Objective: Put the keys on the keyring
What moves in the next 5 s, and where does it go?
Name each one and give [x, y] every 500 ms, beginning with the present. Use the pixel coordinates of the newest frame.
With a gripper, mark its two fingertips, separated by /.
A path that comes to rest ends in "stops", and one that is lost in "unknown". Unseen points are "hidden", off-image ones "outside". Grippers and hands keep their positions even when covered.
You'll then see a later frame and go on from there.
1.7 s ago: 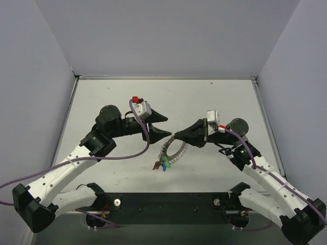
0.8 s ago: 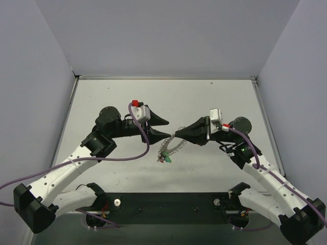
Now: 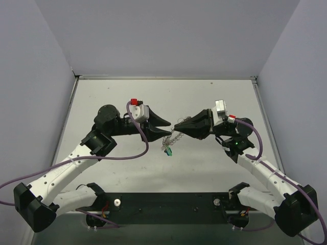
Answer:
large metal keyring with coloured keys: [174, 135] [175, 138] [176, 136] [173, 141] [169, 138] [148, 122] [119, 111] [113, 109] [116, 109] stops
robot's left gripper: [170, 124]/[172, 133] [174, 126]/[174, 130] [174, 128]/[174, 128] [170, 136]/[170, 136] [165, 135]/[165, 135] [145, 116]/[145, 116] [113, 102]/[113, 102] [109, 100]/[109, 100] stops
robot's right gripper: [175, 128]/[175, 128] [175, 128]/[175, 128] [177, 130]/[178, 123] [178, 133]/[185, 113] [174, 127]/[182, 108] [170, 105]/[182, 96] [155, 89]/[166, 88] [142, 96]/[154, 94] [143, 105]/[150, 105] [142, 107]/[148, 106] [141, 107]/[145, 107]

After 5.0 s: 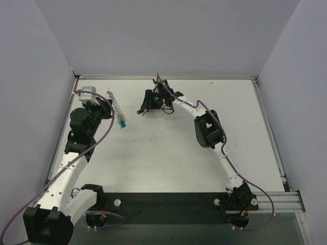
large metal keyring with coloured keys: [117, 109] [115, 108] [116, 108] [116, 108] [117, 108] [117, 108] [118, 109] [125, 115] [127, 117] stops
key with black tag: [143, 111] [143, 111] [143, 111] [143, 111] [142, 112] [150, 119] [160, 128] [169, 134] stops
robot's left gripper: [111, 100]/[111, 100] [110, 99]/[110, 99] [110, 99]/[110, 99] [110, 99]/[110, 99] [111, 99]/[111, 99] [110, 99]/[110, 99] [112, 100]/[112, 100] [122, 107]/[122, 107] stops
robot's right gripper: [141, 108]/[145, 108] [141, 108]/[144, 108] [144, 110]/[146, 110] [145, 105]/[150, 106] [137, 106]/[143, 107] [138, 108]/[144, 110] [151, 123]/[157, 125] [164, 131]/[171, 131] [167, 134]/[174, 133] [172, 138]/[176, 137] [172, 137]/[173, 136]

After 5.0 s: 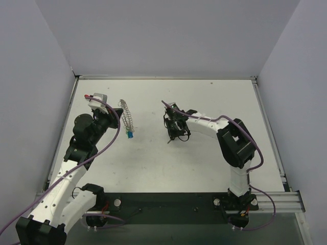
large metal keyring with coloured keys: [127, 117] [127, 119] [133, 122] [150, 132] [157, 138] [160, 141] [160, 143] stops
key with black tag: [171, 135] [171, 137] [171, 131] [167, 133] [166, 139] [164, 143] [163, 142] stops
robot's left gripper: [122, 109]/[122, 109] [122, 111]/[122, 111] [129, 114]/[129, 114] [147, 125]/[147, 125] [156, 136]/[156, 136] [157, 137]/[157, 137] [158, 138]/[158, 138] stops
robot's right gripper: [172, 137]/[173, 136] [171, 136]/[171, 136] [172, 130]/[172, 130] [168, 129]/[168, 129] [165, 137]/[165, 137] [164, 142]/[164, 142] [162, 141]/[162, 141] stops

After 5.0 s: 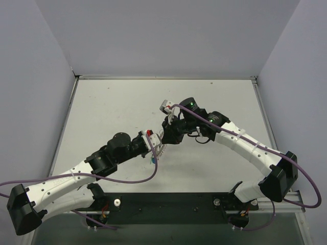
large metal keyring with coloured keys: [160, 145] [160, 145] [160, 145] [160, 144] [160, 145] [161, 145] [163, 145] [166, 146] [167, 147] stops
robot's right gripper: [161, 141]/[161, 141] [161, 140]/[161, 140] [161, 140]/[161, 140] [162, 140]/[162, 140] [162, 140]/[162, 140] [162, 142]/[163, 139] [169, 148]/[172, 131] [169, 156]/[169, 141] [169, 153]/[168, 138] [167, 149]/[167, 138] [166, 147]/[166, 141]

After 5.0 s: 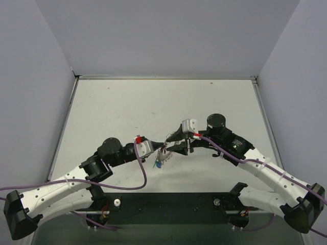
large metal keyring with coloured keys: [167, 150] [167, 150] [167, 149] [168, 149] [168, 155] [172, 160] [177, 167] [179, 169] [181, 170] [181, 169] [182, 167]
key with black tag: [165, 150] [165, 150] [165, 149] [166, 149] [170, 152] [174, 156] [180, 162] [183, 166] stops
robot's left gripper: [164, 144]/[164, 144] [164, 144]/[164, 144] [164, 143]/[164, 143] [164, 143]/[164, 143] [160, 137]/[164, 146] [164, 138]/[168, 156] [173, 149]/[174, 163] [181, 154]/[181, 161] [183, 156]/[183, 163] [184, 158]/[184, 161] [184, 158]/[184, 158]
robot's right gripper: [166, 147]/[166, 141] [166, 146]/[165, 142] [165, 144]/[165, 143] [165, 142]/[165, 142] [169, 144]/[169, 144] [174, 149]/[174, 149] [179, 156]/[179, 156] [182, 160]/[182, 160] [183, 159]/[183, 159] [183, 160]/[183, 160] [184, 160]/[184, 155]

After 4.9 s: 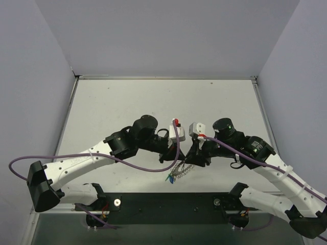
large metal keyring with coloured keys: [182, 169] [182, 160] [184, 150] [186, 146] [187, 149] [188, 151] [188, 152] [187, 152] [187, 152] [185, 152] [183, 152]
key with black tag: [182, 166] [179, 161] [180, 154] [181, 150] [183, 152] stops
robot's left gripper: [185, 159]/[185, 159] [180, 154]/[180, 154] [180, 147]/[180, 147] [181, 143]/[181, 143] [184, 146]/[184, 146] [184, 147]/[184, 147] [185, 148]/[185, 148] [184, 148]/[184, 148] [184, 148]/[184, 148] [183, 147]/[183, 147] [174, 131]/[175, 144]
robot's right gripper: [184, 160]/[184, 157] [185, 159]/[189, 143] [183, 156]/[187, 142] [184, 156]/[186, 146] [183, 152]/[185, 142] [183, 150]/[184, 144] [183, 149]/[184, 144] [184, 148]/[185, 144] [184, 146]/[184, 146] [184, 146]/[184, 146] [182, 149]/[182, 149]

